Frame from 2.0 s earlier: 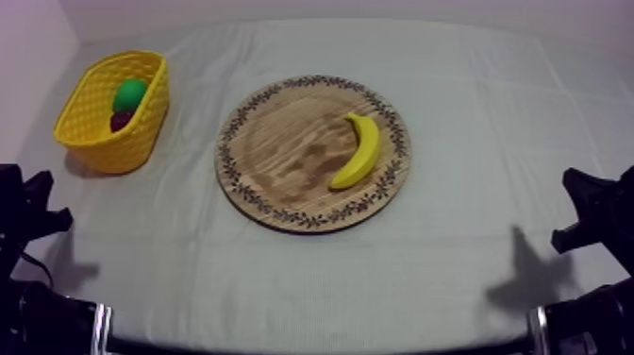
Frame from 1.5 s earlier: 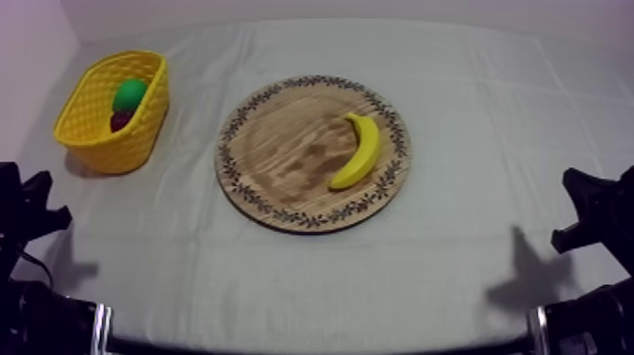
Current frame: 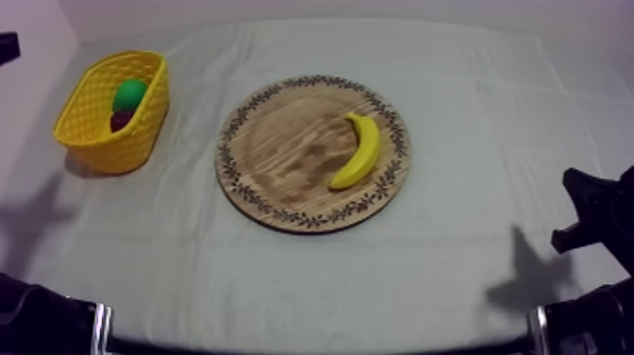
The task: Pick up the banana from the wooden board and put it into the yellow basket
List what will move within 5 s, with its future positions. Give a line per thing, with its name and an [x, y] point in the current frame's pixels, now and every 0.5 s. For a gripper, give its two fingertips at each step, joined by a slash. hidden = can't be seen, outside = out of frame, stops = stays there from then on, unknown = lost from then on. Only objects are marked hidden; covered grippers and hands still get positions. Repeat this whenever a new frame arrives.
robot's left gripper: [12, 49]/[12, 49] outside outside outside [245, 15]/[245, 15] [300, 50]/[300, 50] [326, 74]/[326, 74] [330, 76]/[333, 77] [291, 84]/[353, 102] [291, 102]/[357, 120] [313, 118]/[375, 137]

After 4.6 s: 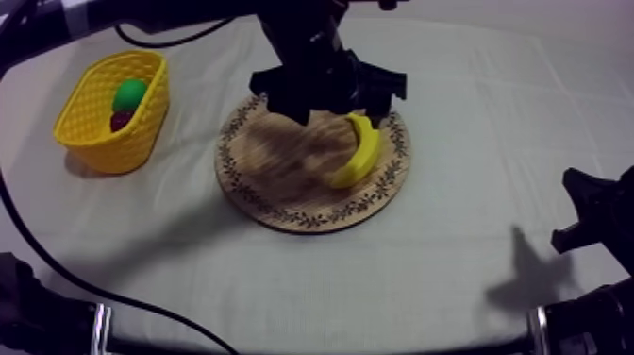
yellow banana: [364, 154] [364, 154] [364, 154] [365, 154] [365, 154] [365, 154] [365, 154] [364, 154] [360, 155] [359, 154] [349, 125]
robot's left gripper: [295, 105]/[360, 124] [316, 121]/[378, 140] [326, 134]/[382, 153] [329, 124]/[382, 143] [324, 122]/[374, 143] [327, 126]/[373, 147] [327, 128]/[370, 149] [330, 130]/[369, 150] [340, 138]/[364, 152] [343, 141]/[362, 153] [334, 113]/[354, 124]

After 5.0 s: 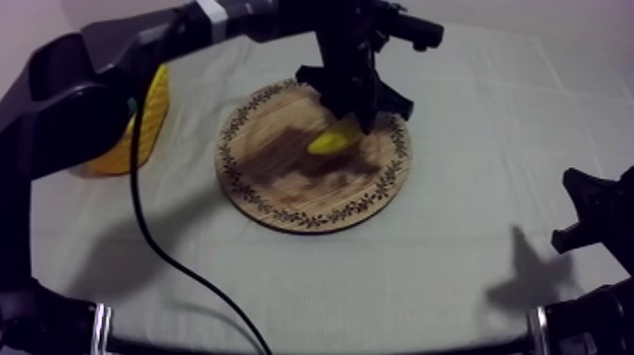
yellow banana: [349, 125] [284, 67] [165, 52] [90, 23] [81, 27] [87, 54] [88, 84] [85, 94] [106, 124] [111, 131] [111, 131]
robot's left gripper: [334, 113]/[354, 124] [273, 56]/[295, 66] [153, 41]/[174, 49] [82, 14]/[103, 16] [67, 13]/[86, 12] [81, 46]/[99, 45] [85, 82]/[102, 82] [83, 87]/[100, 87] [65, 92]/[111, 89] [69, 70]/[84, 69] [47, 52]/[49, 51]

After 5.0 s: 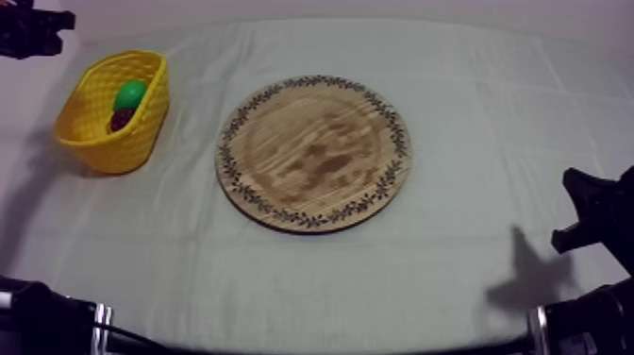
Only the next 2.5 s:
robot's left gripper: [47, 52]/[49, 51] [12, 71]/[12, 71] [15, 129]/[15, 129] [19, 146]/[19, 146] [37, 181]/[37, 181] [38, 183]/[38, 183]

